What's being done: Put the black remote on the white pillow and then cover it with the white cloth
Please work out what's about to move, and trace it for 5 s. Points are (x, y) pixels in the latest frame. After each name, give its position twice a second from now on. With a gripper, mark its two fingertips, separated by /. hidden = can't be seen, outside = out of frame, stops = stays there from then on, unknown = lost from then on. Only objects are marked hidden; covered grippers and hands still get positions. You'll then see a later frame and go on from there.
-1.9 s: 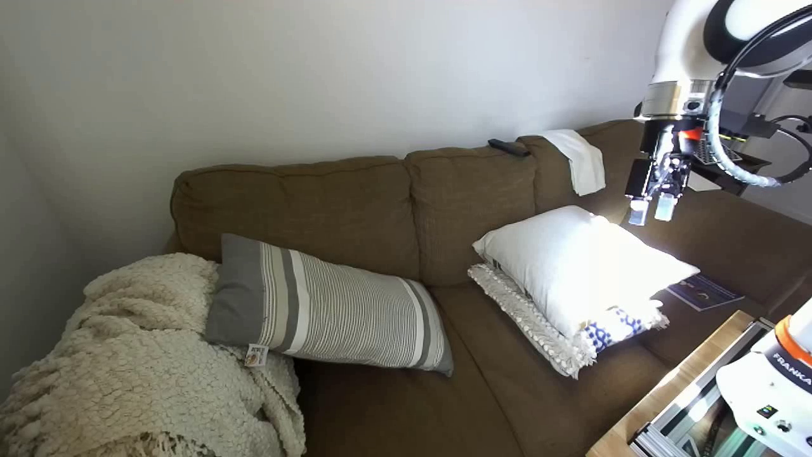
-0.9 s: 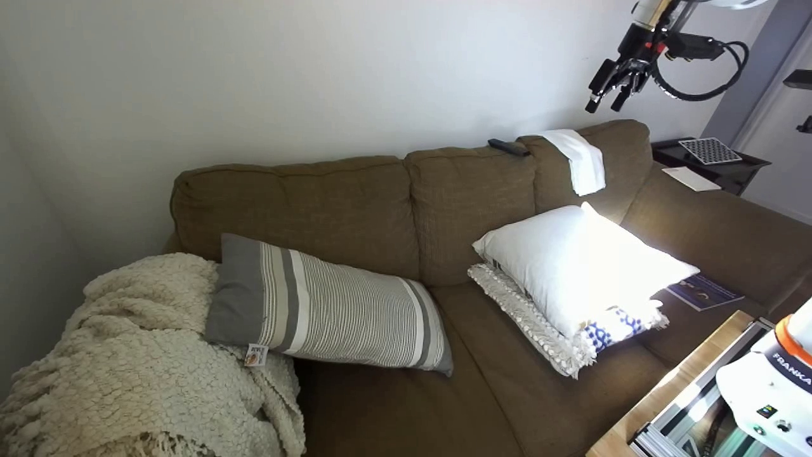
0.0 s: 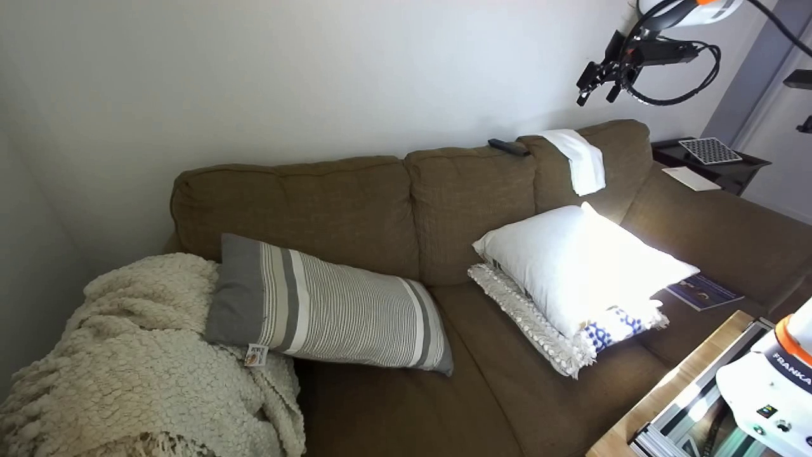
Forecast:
gripper: (608, 101)/(581, 105) (584, 120)/(560, 126) (573, 128)/(552, 134) (574, 128)/(552, 134) (563, 144)/(543, 150) (546, 148)/(527, 154) (536, 148)/(518, 153) (526, 153)/(513, 157) stops

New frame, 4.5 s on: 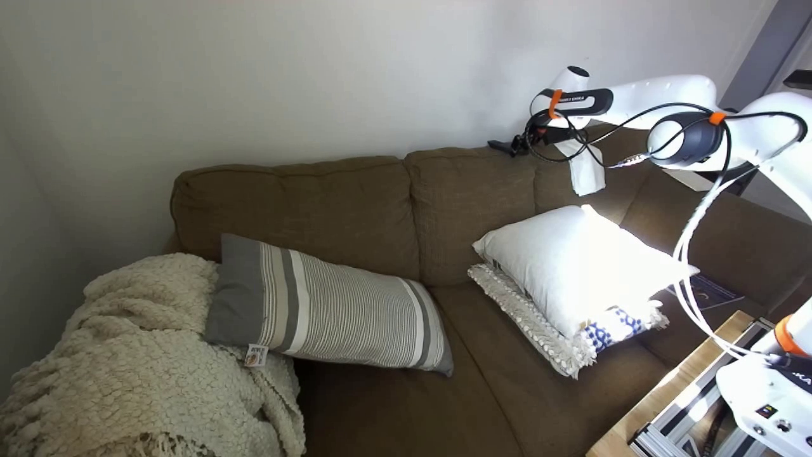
black remote: (507, 147) (506, 147) (511, 151) (516, 156) (542, 179) (563, 209) (568, 218) stops
gripper: (522, 154)/(513, 156) (521, 151)/(512, 154) (524, 158)/(514, 160) (532, 160)/(522, 161) (554, 170)/(543, 173) (591, 183)/(579, 188) (611, 185)/(597, 191) (590, 161)/(571, 170) stops

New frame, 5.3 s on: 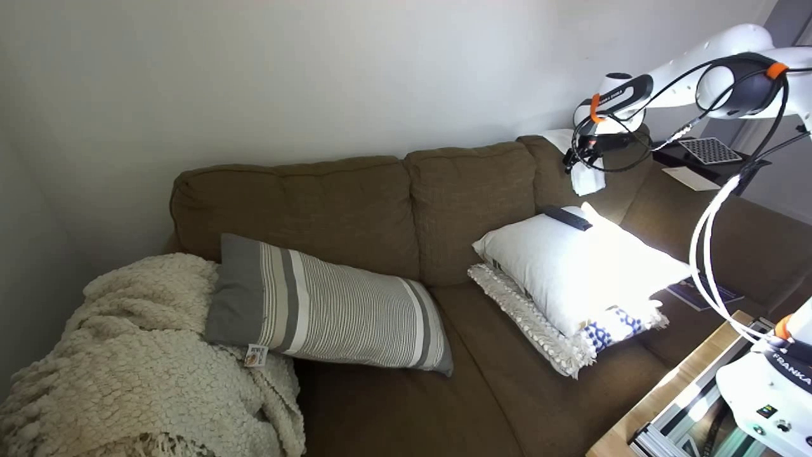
white cloth: (579, 159) (579, 159) (579, 159) (579, 159) (577, 159) (575, 157) (573, 155) (570, 153) (565, 153) (566, 158) (564, 168)
gripper: (587, 168)/(568, 174) (597, 176)/(576, 184) (596, 180)/(575, 189) (593, 180)/(572, 189) (590, 182)/(573, 189) (587, 182)/(582, 184) (583, 178)/(582, 179) (576, 161)/(575, 161) (572, 155)/(571, 156) (584, 156)/(583, 156) (583, 163)/(582, 163)

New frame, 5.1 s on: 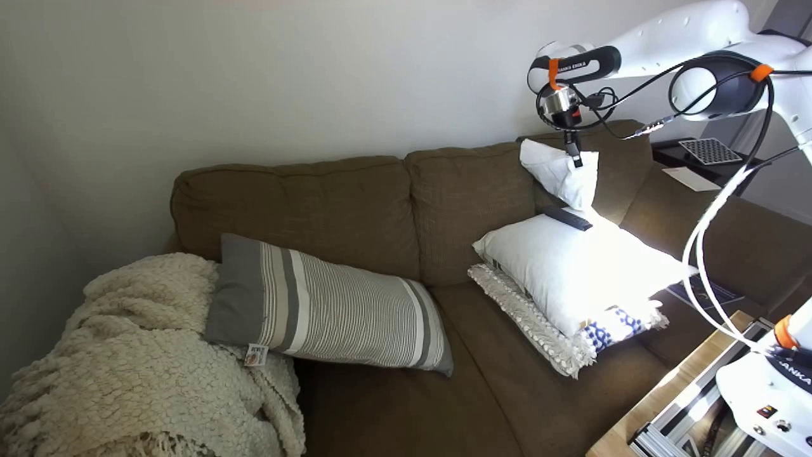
white cloth: (563, 171) (565, 178) (568, 180) (581, 156) (595, 133) (622, 122) (636, 125) (638, 141) (637, 141) (644, 141) (651, 141)
gripper: (581, 166)/(581, 166) (580, 165)/(580, 166) (577, 157)/(578, 157) (596, 120)/(597, 120) (617, 92)/(618, 92) (653, 64)/(655, 63) (682, 56)/(684, 55) (686, 76)/(688, 76) (684, 75)/(685, 74) (684, 70)/(685, 69) (707, 57)/(708, 56)

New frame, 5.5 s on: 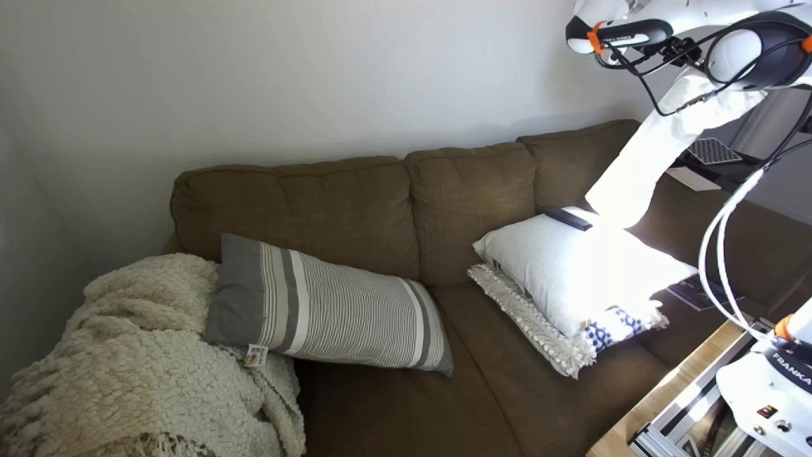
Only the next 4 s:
white cloth: (658, 141) (644, 159) (633, 179) (616, 195) (593, 207) (577, 211) (561, 225) (557, 231) (557, 231)
gripper: (710, 68)/(711, 67) (676, 99)/(676, 98) (657, 137)/(657, 137) (625, 163)/(625, 163) (577, 183)/(577, 182) (541, 179)/(540, 179) (532, 186)/(526, 184) (531, 165)/(516, 161) (548, 120)/(533, 124)

